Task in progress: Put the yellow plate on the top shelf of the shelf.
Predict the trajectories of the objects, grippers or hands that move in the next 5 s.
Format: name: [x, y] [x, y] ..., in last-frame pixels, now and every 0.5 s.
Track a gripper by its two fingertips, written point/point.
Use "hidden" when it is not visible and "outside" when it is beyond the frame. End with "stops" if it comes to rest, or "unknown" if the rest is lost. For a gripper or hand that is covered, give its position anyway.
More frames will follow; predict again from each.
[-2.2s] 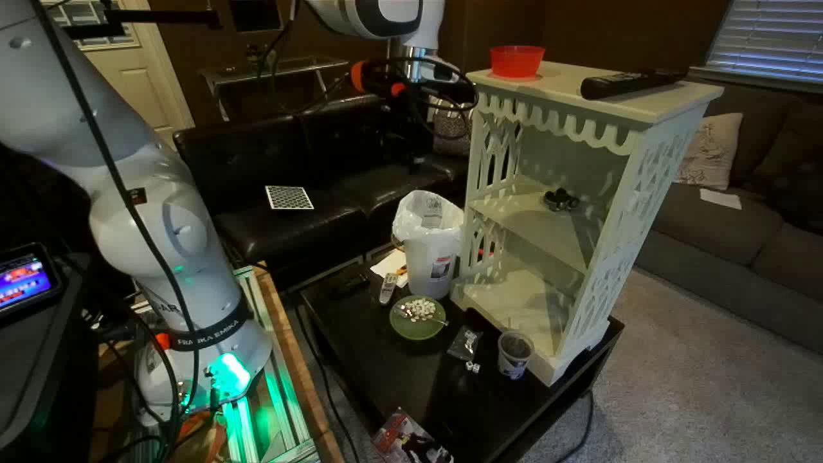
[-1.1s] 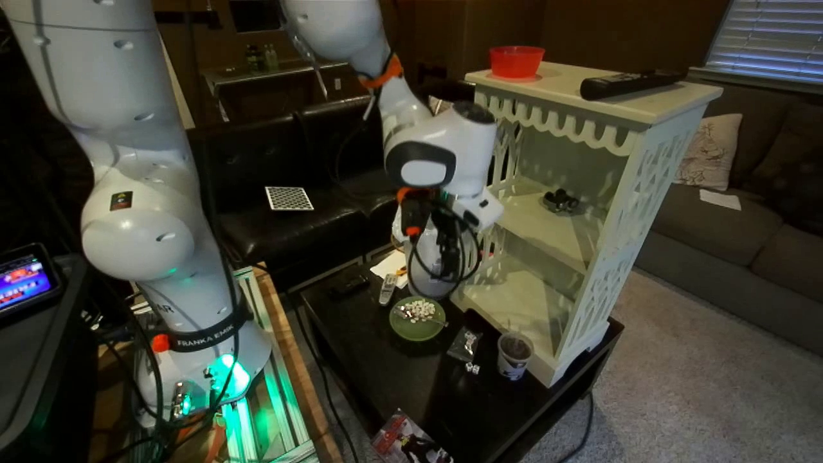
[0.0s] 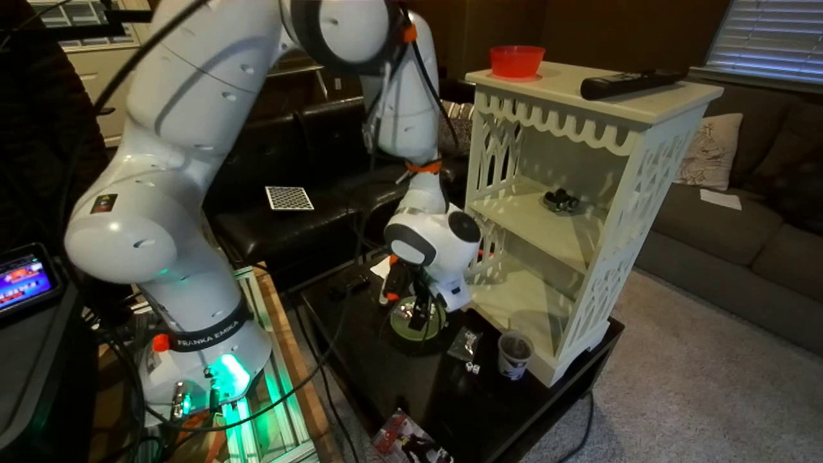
gripper: [414, 326]/[420, 298] [409, 334]/[414, 305] [420, 335]/[428, 308] [386, 335]/[401, 314] [403, 326]/[416, 304] [397, 338]/[414, 318] [395, 346]/[411, 326] stops

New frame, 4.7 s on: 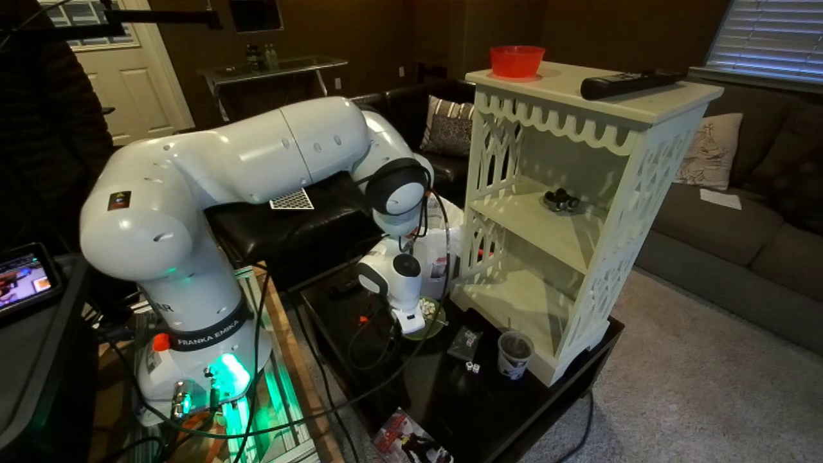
yellow-green plate with white pieces and spoon: [418, 318] [418, 318] [419, 317] [422, 316] [423, 323] [426, 332] [418, 331] [415, 319] [415, 298] [419, 290] [426, 283]
gripper: [395, 350]/[405, 328] [401, 345]/[408, 329] [406, 339]/[407, 336] [411, 335]/[411, 334] [412, 342]/[412, 340] [415, 354]/[416, 352] [409, 353]/[409, 351] [403, 339]/[403, 338] [399, 313]/[400, 311] [399, 308]/[400, 307] [403, 306]/[404, 304]

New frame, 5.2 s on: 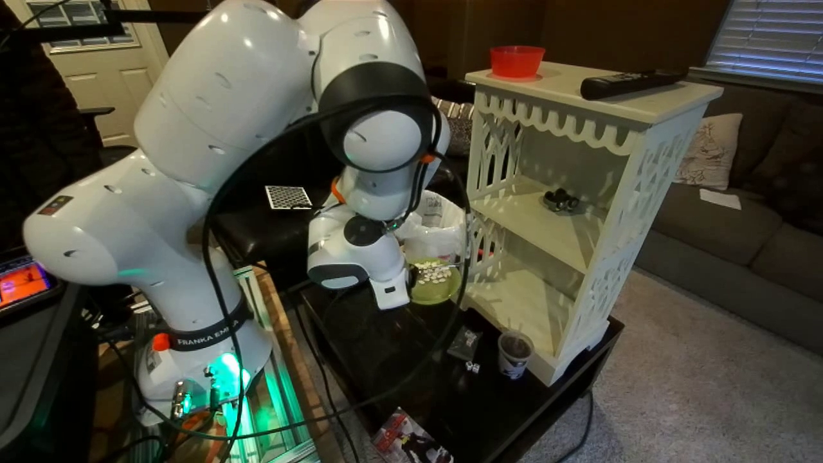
yellow-green plate with white pieces and spoon: [430, 280] [450, 271] [476, 265] [487, 265] [500, 264] [506, 242] [512, 220] [513, 220] [531, 212] [548, 224] [555, 229]
gripper: [410, 299]/[411, 298] [428, 292]/[429, 290] [450, 287]/[450, 285] [456, 284]/[457, 283] [469, 284]/[470, 283] [474, 265]/[475, 264] [479, 245]/[480, 243] [479, 242]/[480, 241] [503, 230]/[504, 228] [517, 239]/[519, 238] [520, 247]/[521, 246]

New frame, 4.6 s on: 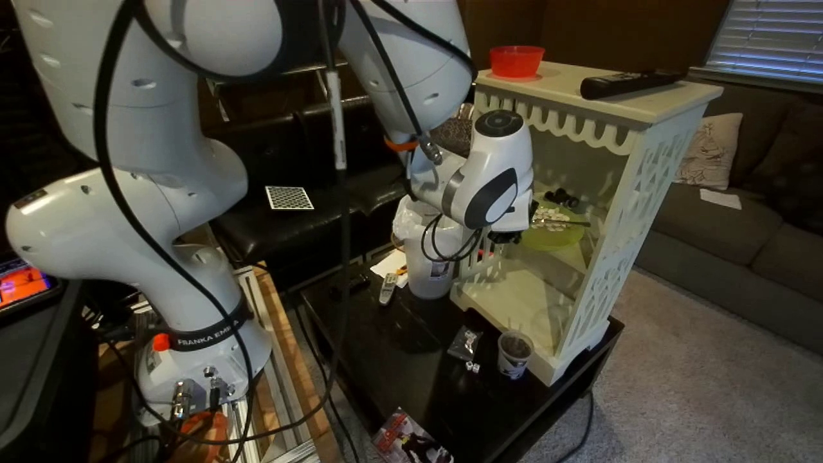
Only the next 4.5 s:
yellow-green plate with white pieces and spoon: [550, 226] [556, 230] [563, 221] [570, 213] [565, 222] [555, 221] [560, 226] [570, 228] stops
gripper: [517, 241]/[518, 240] [522, 246]/[523, 245] [528, 236]/[529, 235] [539, 228]/[540, 227] [534, 239]/[535, 237] [524, 230]/[525, 229] [527, 237]/[529, 236] [545, 235]/[547, 234] [540, 236]/[555, 224] [513, 252]/[540, 226]

